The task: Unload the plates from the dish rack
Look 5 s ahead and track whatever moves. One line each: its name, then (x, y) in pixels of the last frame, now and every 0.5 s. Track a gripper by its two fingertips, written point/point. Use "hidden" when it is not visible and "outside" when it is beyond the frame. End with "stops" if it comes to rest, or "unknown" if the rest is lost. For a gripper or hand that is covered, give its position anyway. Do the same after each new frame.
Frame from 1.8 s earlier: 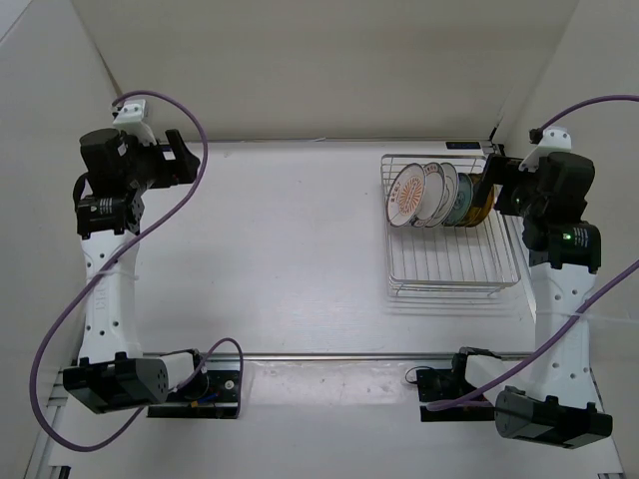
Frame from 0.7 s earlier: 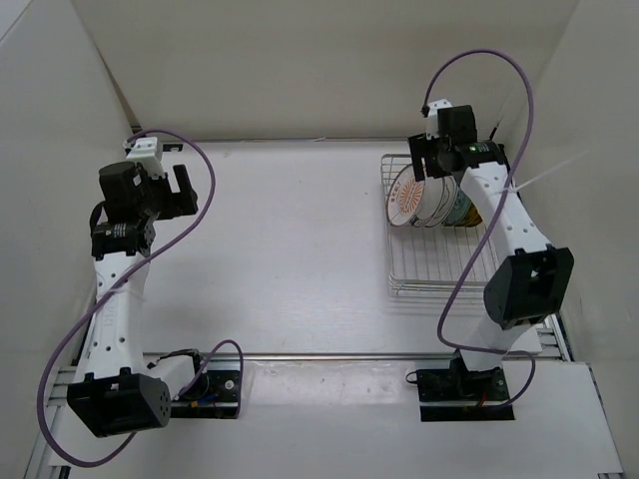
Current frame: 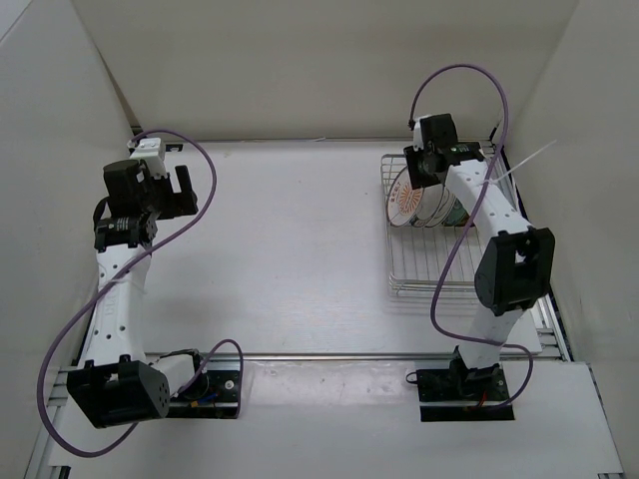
white plate with orange sunburst: (406, 195) (406, 193) (421, 172) (421, 164) (392, 187) (383, 199) (371, 193) (320, 187) (312, 205) stops
robot's left gripper: (159, 199)/(195, 196) (159, 199)/(194, 196) (160, 200)/(195, 197) (206, 156)/(237, 161) (339, 174)/(355, 192) (355, 177)/(364, 184) (356, 184)/(356, 185) (285, 174)/(285, 173) (291, 203)/(292, 203) (280, 209)/(296, 198) (211, 176)/(239, 173)
robot's right gripper: (415, 184)/(430, 180) (420, 182)/(422, 182) (429, 171)/(429, 171) (452, 140)/(452, 140) (414, 179)/(414, 179) (409, 182)/(409, 182) (402, 187)/(422, 178) (430, 184)/(460, 180) (441, 185)/(474, 180) (433, 189)/(463, 182) (433, 188)/(458, 181)

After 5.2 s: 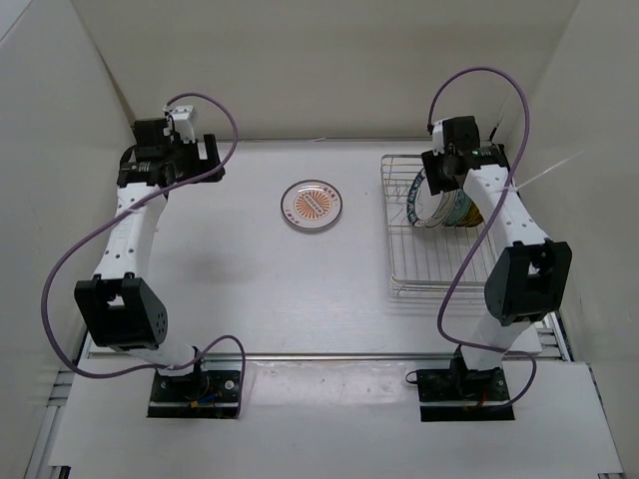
white plate with green lettered rim: (425, 195) (426, 194) (428, 190) (435, 182) (404, 201) (388, 209) (390, 207) (335, 185) (305, 184) (309, 190) (312, 195)
robot's left gripper: (193, 171)/(224, 171) (188, 182)/(220, 182) (190, 185)/(221, 185) (191, 187)/(222, 187) (292, 166)/(315, 180) (348, 180)/(364, 195) (363, 195)/(363, 195) (315, 187)/(315, 187) (280, 185)/(280, 184) (285, 193)/(285, 193) (291, 198)/(292, 197)
robot's right gripper: (436, 189)/(455, 184) (439, 188)/(443, 187) (444, 182)/(444, 182) (465, 160)/(465, 160) (432, 175)/(432, 175) (414, 194)/(414, 194) (417, 189)/(417, 189) (413, 197)/(441, 189) (423, 192)/(454, 186) (426, 191)/(459, 185) (428, 191)/(460, 185)

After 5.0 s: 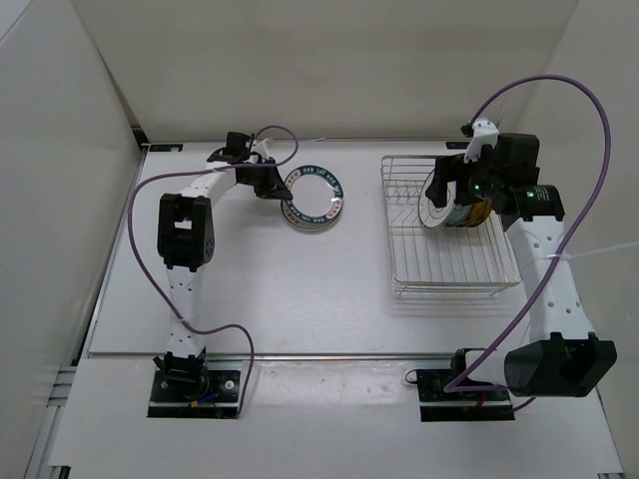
white plate with thin dark rim: (438, 195) (438, 195) (438, 195) (438, 195) (439, 195) (440, 195) (443, 180) (436, 163) (387, 201) (365, 198) (325, 179)
robot's left gripper: (291, 197)/(292, 197) (283, 206)/(295, 201) (276, 211)/(299, 209) (230, 173)/(262, 179) (187, 178)/(223, 182) (188, 180)/(224, 184) (190, 180)/(225, 184) (242, 170)/(271, 178) (342, 176)/(359, 192) (353, 189)/(355, 190) (324, 189)/(325, 189)
robot's right gripper: (427, 191)/(460, 185) (427, 191)/(461, 185) (427, 191)/(461, 185) (437, 192)/(467, 187) (445, 187)/(461, 185) (452, 184)/(453, 183) (464, 170)/(464, 170) (461, 151)/(461, 151) (414, 183)/(414, 183) (412, 183)/(412, 183) (415, 194)/(443, 186)

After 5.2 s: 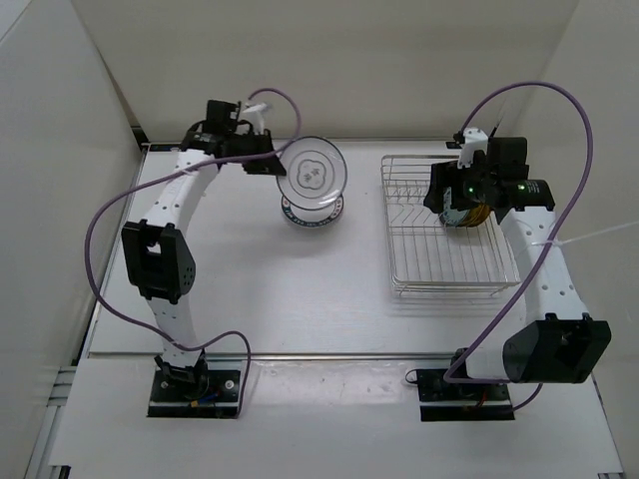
white plate with thin dark rim: (312, 173) (296, 175) (306, 190) (310, 198) stops
robot's left gripper: (287, 174)/(287, 174) (274, 189)/(275, 188) (285, 192)/(285, 192) (284, 201)/(293, 198) (275, 182)/(297, 181) (259, 192)/(286, 198) (244, 176)/(271, 179) (240, 177)/(268, 181) (231, 172)/(260, 175) stops
robot's right gripper: (425, 201)/(456, 195) (430, 202)/(463, 196) (431, 202)/(463, 196) (432, 202)/(465, 195) (432, 202)/(465, 195) (446, 201)/(481, 196) (452, 197)/(486, 191) (453, 194)/(481, 189) (455, 190)/(474, 186) (464, 192)/(466, 192) (477, 191)/(478, 191)

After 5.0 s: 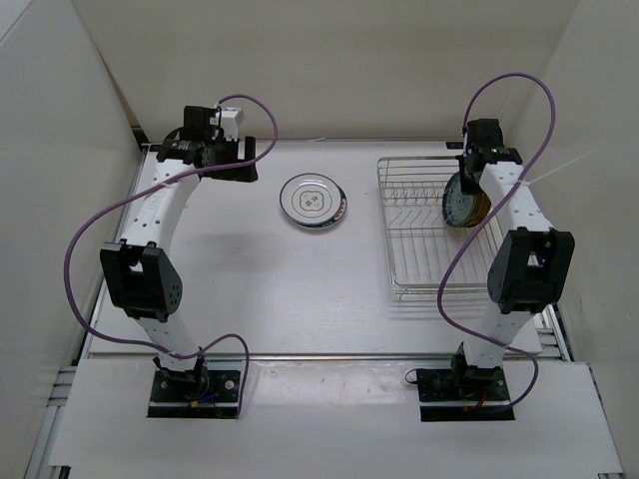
teal plate with blue pattern: (459, 199) (451, 170) (422, 172) (394, 190) (352, 196) (307, 214) (306, 261) (311, 271) (313, 277) stops
robot's left gripper: (228, 174)/(256, 177) (238, 174)/(265, 179) (319, 165)/(338, 184) (351, 173)/(365, 188) (358, 179)/(358, 179) (280, 199)/(280, 199) (287, 257)/(287, 257) (292, 267)/(298, 268) (274, 249)/(294, 258) (229, 197)/(259, 207) (208, 189)/(241, 196)
robot's right gripper: (476, 192)/(476, 192) (493, 149)/(494, 149) (424, 180)/(425, 180) (407, 184)/(408, 184) (404, 186)/(410, 182) (413, 187)/(443, 178) (433, 195)/(467, 186) (438, 193)/(473, 182) (443, 192)/(476, 184) (456, 192)/(489, 186) (456, 195)/(481, 190)

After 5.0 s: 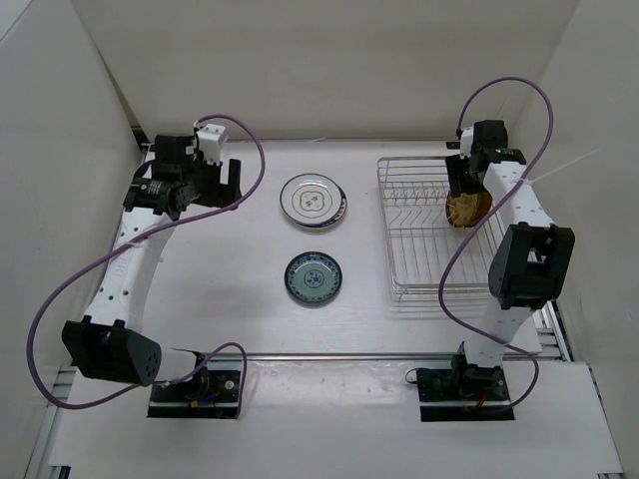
yellow plate with brown rim: (464, 201) (461, 199) (466, 200) (466, 191) (455, 177) (417, 179) (382, 202) (381, 203) (374, 211) (347, 228) (318, 238)
robot's left gripper: (207, 189)/(240, 196) (202, 187)/(236, 193) (203, 187)/(237, 194) (203, 187)/(237, 194) (215, 180)/(247, 187) (324, 168)/(341, 186) (360, 180)/(370, 191) (361, 180)/(364, 182) (363, 183)/(363, 183) (320, 195)/(320, 196) (295, 248)/(295, 248)
robot's right gripper: (456, 195)/(480, 190) (473, 191)/(476, 191) (482, 193)/(483, 193) (487, 186)/(488, 186) (482, 159)/(482, 159) (424, 175)/(425, 175) (406, 188)/(406, 188) (406, 187)/(406, 187) (406, 187)/(407, 187) (409, 188)/(437, 178) (425, 191)/(458, 182)

